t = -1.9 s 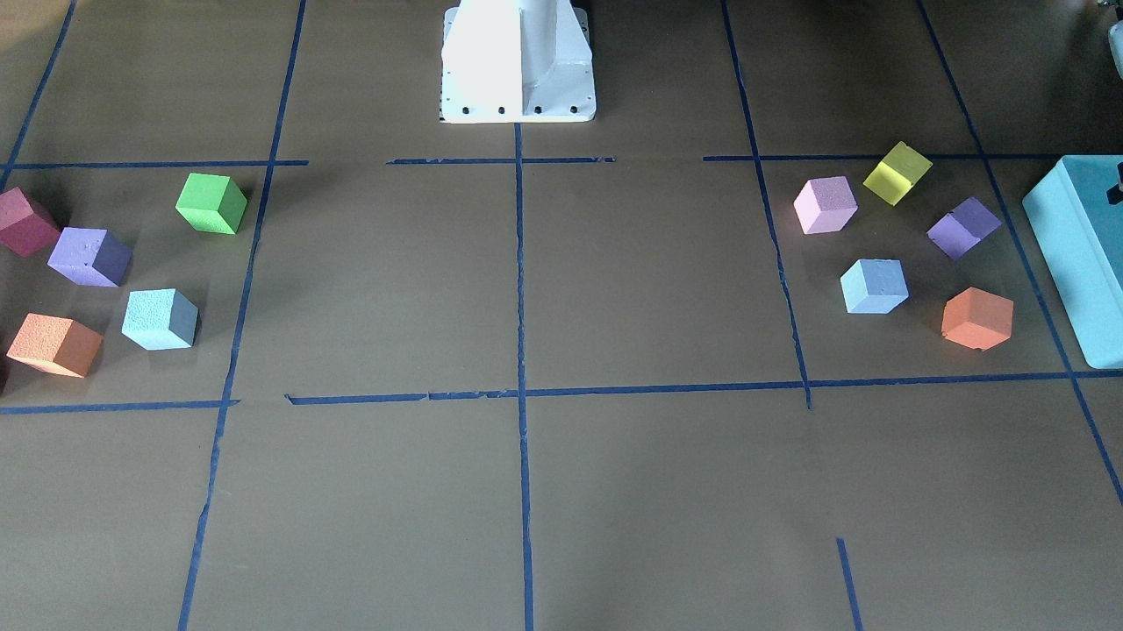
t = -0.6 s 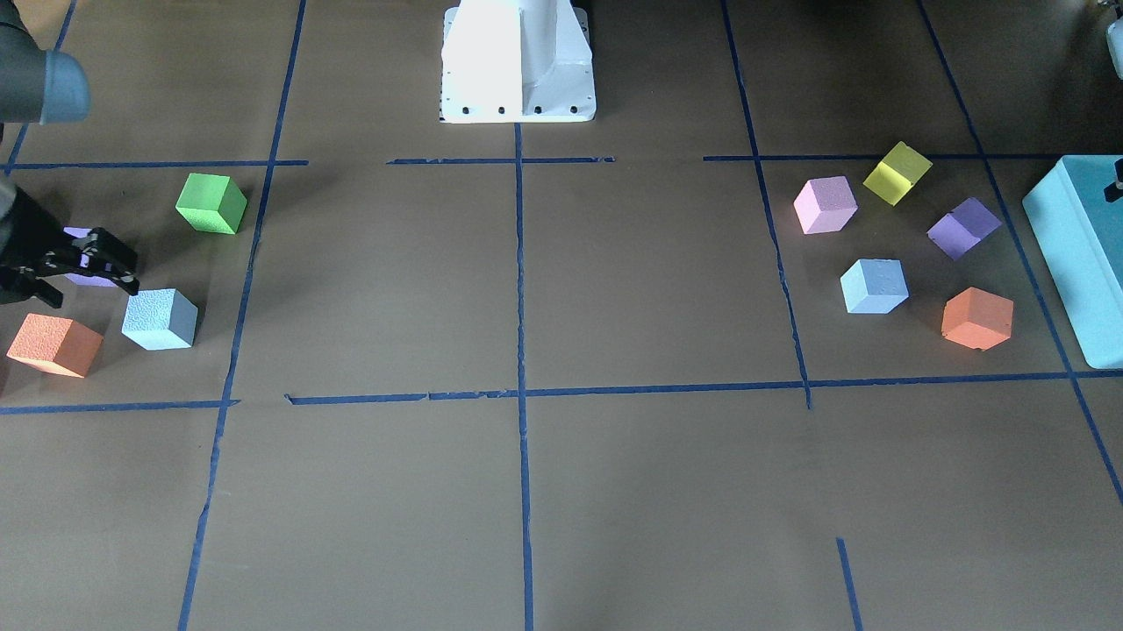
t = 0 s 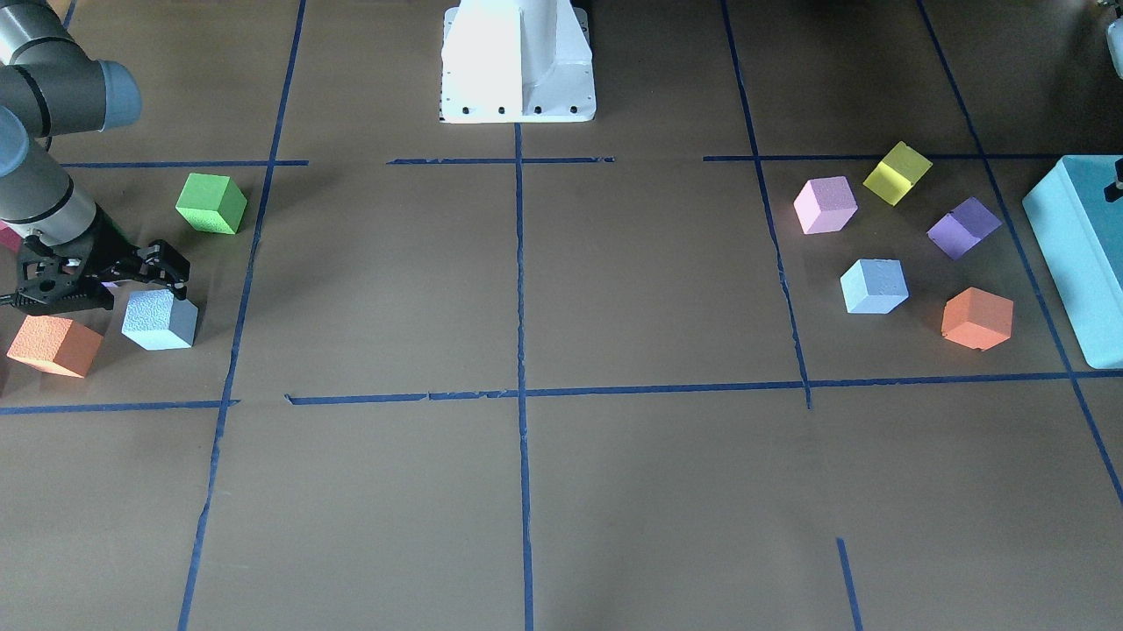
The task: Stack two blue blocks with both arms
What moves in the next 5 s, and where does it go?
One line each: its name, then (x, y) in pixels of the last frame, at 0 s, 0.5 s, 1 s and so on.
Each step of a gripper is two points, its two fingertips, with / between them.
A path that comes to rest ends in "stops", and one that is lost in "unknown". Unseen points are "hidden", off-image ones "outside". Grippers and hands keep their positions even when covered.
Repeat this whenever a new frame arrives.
light blue block: (160, 319) (173, 321) (229, 322) (365, 321) (501, 319) (525, 321) stops
robot's left gripper: outside/(1110, 195) outside/(1110, 195) outside/(1110, 195) outside/(1106, 194) outside/(1100, 193) outside/(1100, 193) outside/(1101, 194) outside/(1106, 201) outside/(1113, 226) outside/(1078, 238) (1015, 275)/(954, 263)
robot's right gripper: (183, 299)/(115, 307) (199, 320)/(149, 327) (259, 322)/(219, 327) (483, 327)/(443, 326) (544, 323)/(506, 321) (561, 326)/(505, 325) (535, 328)/(466, 328) (254, 354)/(167, 371) outside outside outside

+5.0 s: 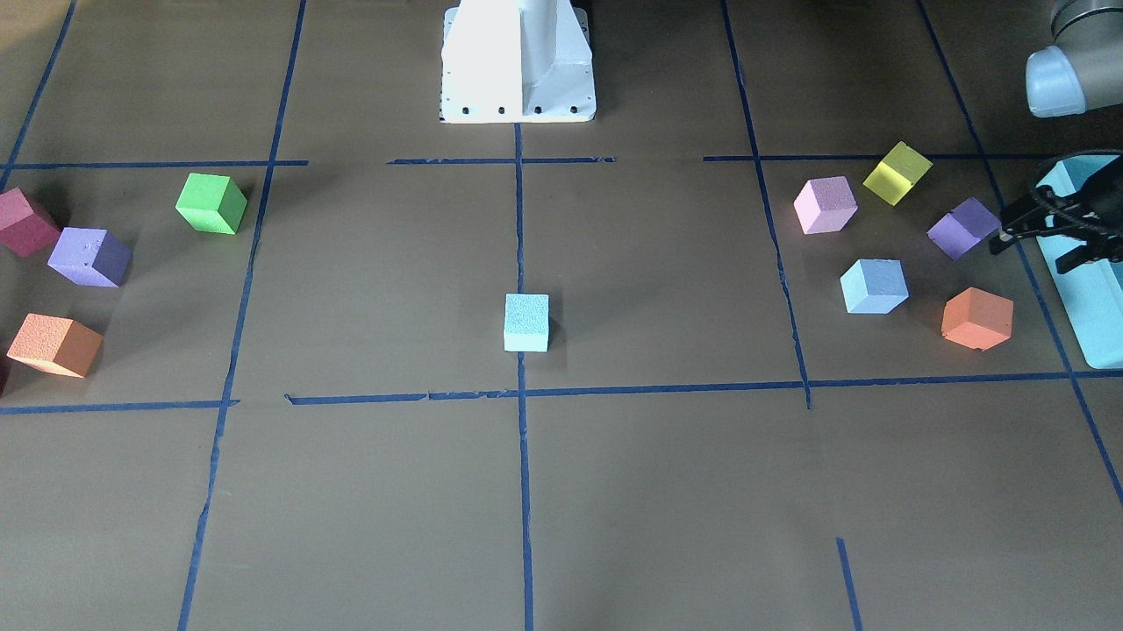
light blue block: (874, 286) (874, 286) (874, 286) (845, 286) (788, 286) (731, 286) (640, 290) (549, 295) (529, 298) stops
robot's left gripper: (1017, 275)/(956, 263) (936, 280)/(878, 274) (912, 280)/(856, 276) (894, 287)/(849, 284) (850, 294)/(812, 290) (712, 279)/(669, 278) (572, 285)/(529, 285) (549, 301)/(507, 302) (546, 306)/(502, 307) (567, 302)/(496, 303) (763, 302)/(687, 289)

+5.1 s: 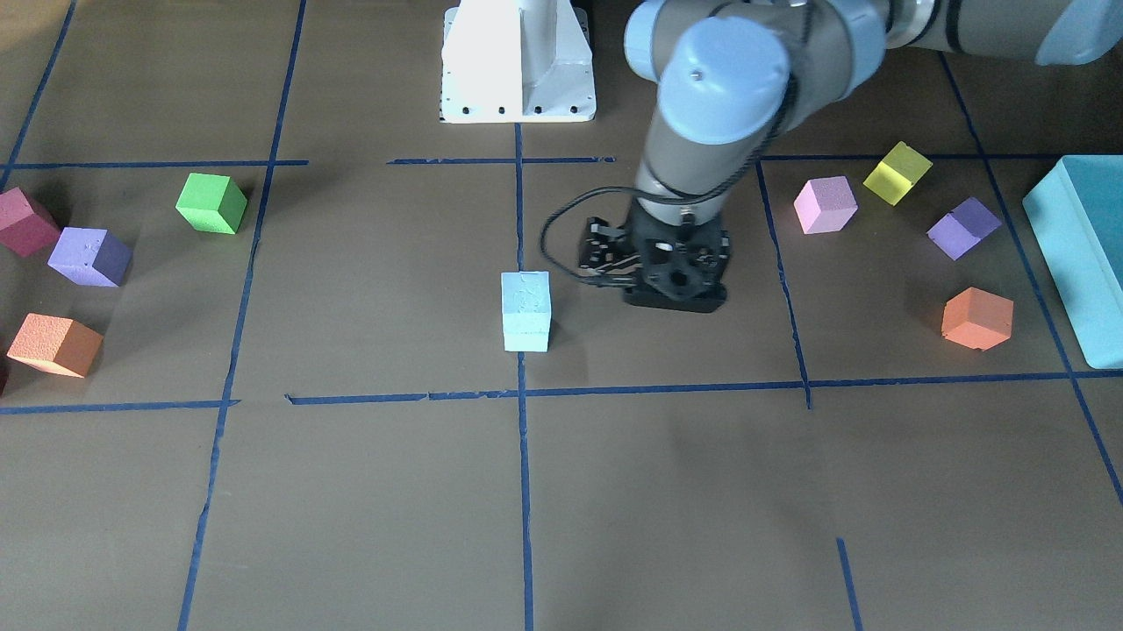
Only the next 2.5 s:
robot's left gripper: (848, 308)/(772, 290) (1120, 278)/(1044, 257) outside outside outside outside

